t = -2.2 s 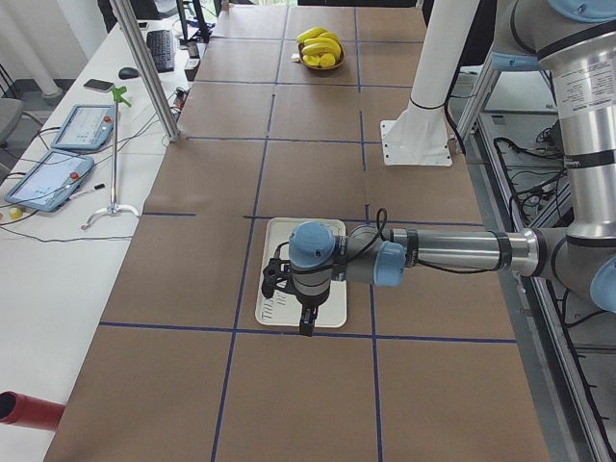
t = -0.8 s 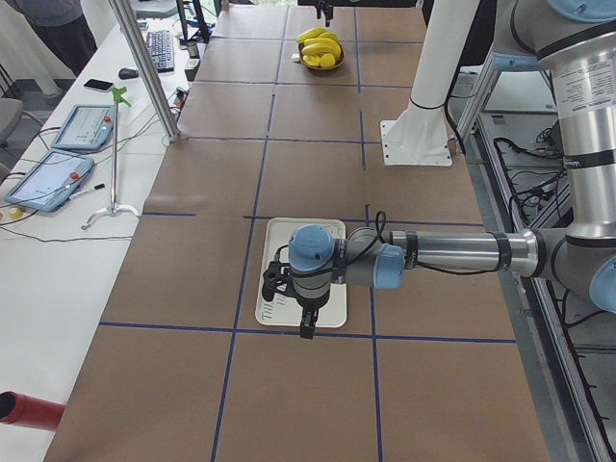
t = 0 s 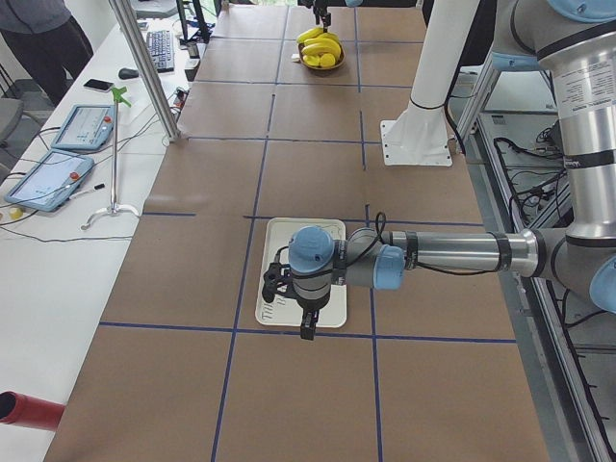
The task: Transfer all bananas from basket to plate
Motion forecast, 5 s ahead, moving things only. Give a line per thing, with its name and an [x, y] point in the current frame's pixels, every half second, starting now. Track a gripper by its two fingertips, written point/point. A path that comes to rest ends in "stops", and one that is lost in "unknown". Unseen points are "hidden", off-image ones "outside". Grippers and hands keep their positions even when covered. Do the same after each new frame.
bright yellow banana: [312, 34] [312, 34] [311, 33] [309, 27] [305, 16] [300, 10] [297, 29] [296, 54] [295, 76] [296, 83] [298, 90]
robot's left gripper: [310, 333]/[317, 299] [310, 333]/[317, 299] [310, 333]/[317, 299] [310, 332]/[316, 299] [305, 325]/[313, 293] [273, 301]/[286, 270] [266, 282]/[282, 254] [266, 234]/[278, 207] [278, 172]/[285, 148] [290, 126]/[298, 103] [290, 110]/[296, 86]
robot's right gripper: [327, 34]/[320, 27] [326, 37]/[319, 30] [324, 38]/[320, 34] [323, 36]/[319, 33] [318, 21]/[315, 18] [313, 17]/[311, 15] [308, 36]/[306, 34] [305, 64]/[305, 61] [309, 89]/[309, 86] [311, 100]/[311, 98] [316, 108]/[315, 107]

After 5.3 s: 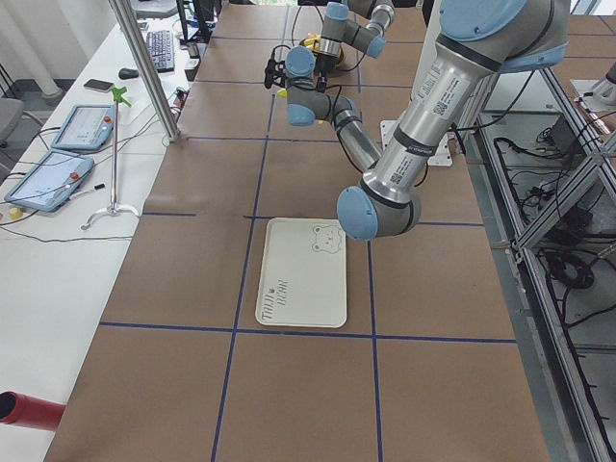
bright yellow banana: [298, 94] [300, 95] [302, 95] [303, 97] [302, 103] [292, 140] [288, 186] [294, 242] [294, 274] [292, 299] [292, 304]
robot's left gripper: [292, 106]/[297, 83] [296, 105]/[299, 84] [298, 103]/[300, 90] [299, 102]/[300, 94] [299, 106]/[300, 97] [292, 142]/[292, 133] [282, 189]/[281, 180] [287, 249]/[284, 241] [284, 295]/[278, 287] [285, 309]/[277, 296] [283, 286]/[269, 260]
robot's right gripper: [317, 109]/[316, 108] [317, 109]/[317, 108] [318, 109]/[318, 108] [318, 108]/[318, 107] [320, 101]/[320, 100] [319, 85]/[319, 85] [311, 75]/[313, 73] [313, 66]/[315, 59] [314, 54]/[314, 44] [316, 49]/[314, 39] [320, 42]/[317, 32]

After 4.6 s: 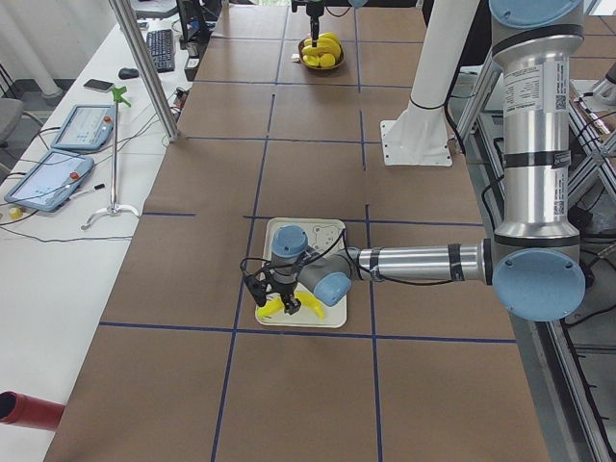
robot's left gripper: [286, 310]/[276, 293] [281, 277]/[268, 250] [278, 258]/[267, 231] [279, 260]/[268, 232] [280, 260]/[268, 232] [280, 260]/[268, 232] [280, 259]/[268, 232] [280, 259]/[268, 232] [278, 256]/[267, 228] [267, 221]/[260, 193] [275, 173]/[269, 146]
robot's right gripper: [316, 48]/[314, 39] [322, 40]/[319, 31] [327, 41]/[324, 33] [330, 53]/[327, 43] [332, 53]/[328, 44] [332, 55]/[328, 47] [332, 56]/[328, 48] [331, 55]/[328, 49] [329, 44]/[327, 40] [323, 46]/[321, 42] [317, 57]/[316, 55]

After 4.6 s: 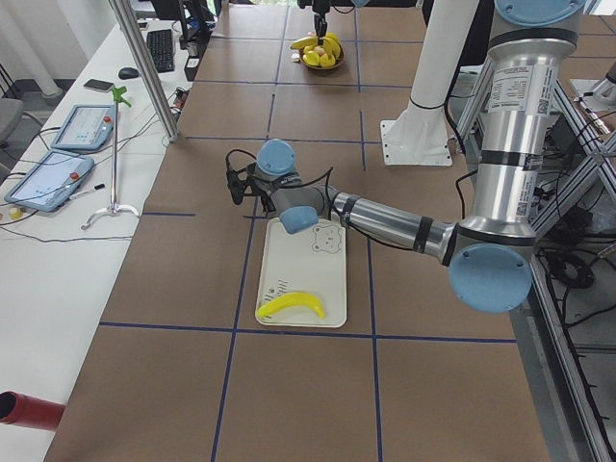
golden yellow banana: [315, 43] [315, 59] [315, 74] [315, 82] hidden hidden hidden hidden hidden [307, 131] [304, 167]
robot's left gripper: [266, 209]/[259, 182] [276, 165]/[270, 139] [288, 128]/[280, 103] [298, 104]/[289, 79] [306, 103]/[298, 80] [310, 104]/[302, 83] [309, 102]/[303, 86] [306, 99]/[304, 91] [304, 104]/[301, 96] [293, 134]/[290, 126] [295, 167]/[290, 161]
robot's right gripper: [321, 47]/[320, 44] [317, 60]/[316, 58] [321, 75]/[320, 75] [323, 92]/[323, 92] [325, 101]/[325, 101] [326, 102]/[326, 102] [326, 101]/[326, 102] [327, 99]/[327, 100] [329, 91]/[328, 93] [324, 76]/[324, 77] [316, 72]/[317, 68]

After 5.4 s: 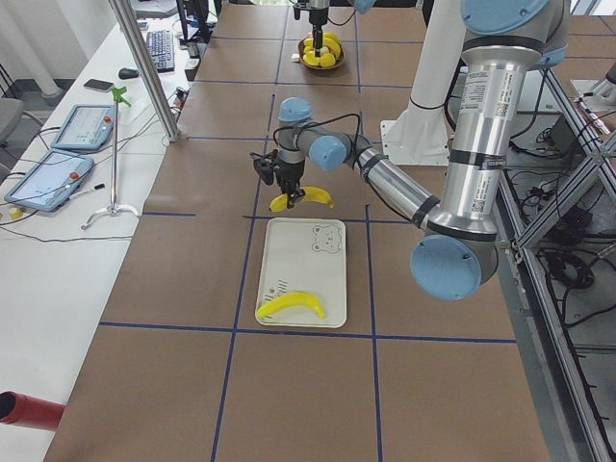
golden yellow banana: [301, 197] [298, 227] [294, 256] [291, 286] stops
robot's left gripper: [290, 209]/[285, 203] [281, 246]/[276, 239] [279, 278]/[274, 271] [279, 296]/[272, 284] [273, 278]/[261, 253] [279, 228]/[272, 202] [282, 219]/[275, 194] [283, 214]/[277, 189] stops
robot's right gripper: [318, 57]/[316, 48] [318, 38]/[314, 29] [319, 33]/[314, 24] [320, 32]/[314, 23] [322, 31]/[317, 22] [328, 29]/[324, 19] [328, 31]/[326, 22] [329, 41]/[329, 32] [333, 48]/[334, 39] [335, 52]/[335, 43] [335, 53]/[335, 47]

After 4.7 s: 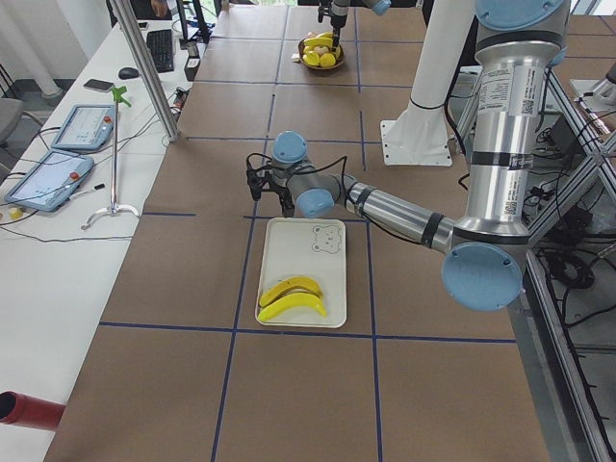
yellow banana: [321, 42] [321, 42] [321, 42] [321, 37] [320, 28] [312, 32] hidden hidden hidden hidden [304, 106]
robot's left gripper: [285, 214]/[278, 189] [285, 213]/[278, 188] [285, 213]/[279, 188] [287, 213]/[281, 188] [287, 213]/[281, 188] [287, 207]/[281, 183] [280, 170]/[279, 145] [282, 140]/[283, 115] [288, 117]/[289, 93] [292, 112]/[293, 88] [294, 112]/[294, 91]
robot's right gripper: [335, 53]/[335, 44] [334, 53]/[335, 47] [334, 52]/[334, 47] [333, 47]/[333, 42] [334, 36]/[334, 31] [325, 38]/[325, 32] [315, 58]/[316, 53] [315, 86]/[315, 83] [314, 104]/[315, 103] [314, 115]/[315, 114] [319, 117]/[319, 116]

